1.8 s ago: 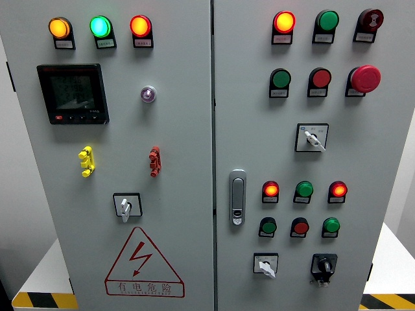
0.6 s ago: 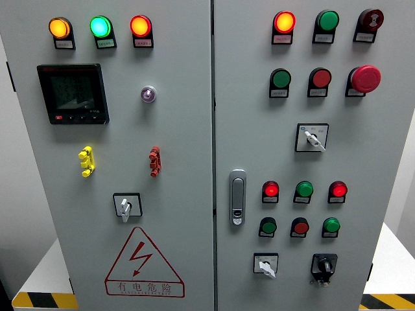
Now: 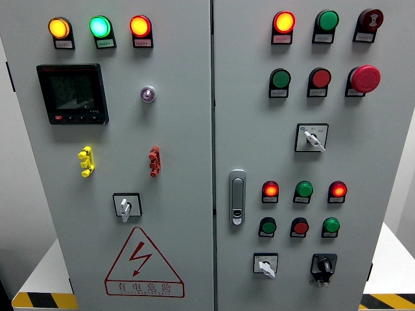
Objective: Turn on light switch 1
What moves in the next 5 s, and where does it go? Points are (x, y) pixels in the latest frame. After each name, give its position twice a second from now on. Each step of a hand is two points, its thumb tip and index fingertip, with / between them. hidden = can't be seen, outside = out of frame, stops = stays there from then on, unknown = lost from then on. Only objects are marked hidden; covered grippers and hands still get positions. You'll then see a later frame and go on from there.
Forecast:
gray five-fingered robot hand: outside outside outside outside outside (119, 303)/(120, 296) (126, 268)/(129, 265) (132, 246)/(131, 248) (125, 227)/(122, 234) (129, 222)/(123, 226) (130, 216)/(122, 220)

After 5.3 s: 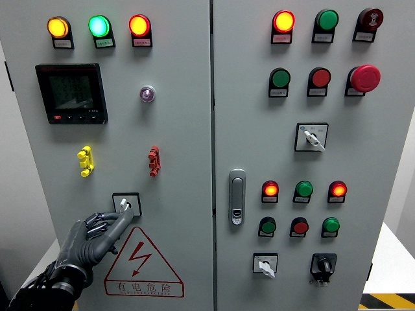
gray five-fingered robot hand: (130, 211)/(122, 216) (130, 207)/(121, 215) (130, 205)/(121, 215) (130, 203)/(121, 213) (130, 202)/(121, 213) (130, 201)/(121, 214) stops

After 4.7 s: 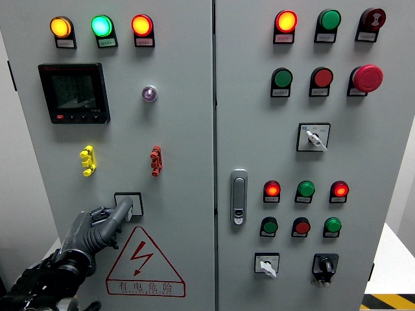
gray five-fingered robot hand: (128, 200)/(124, 213) (128, 199)/(124, 212) (127, 203)/(124, 214) (125, 201)/(125, 215) (129, 201)/(124, 215) (133, 201)/(122, 215) (131, 216)/(121, 227) (137, 269)/(127, 274) outside outside outside

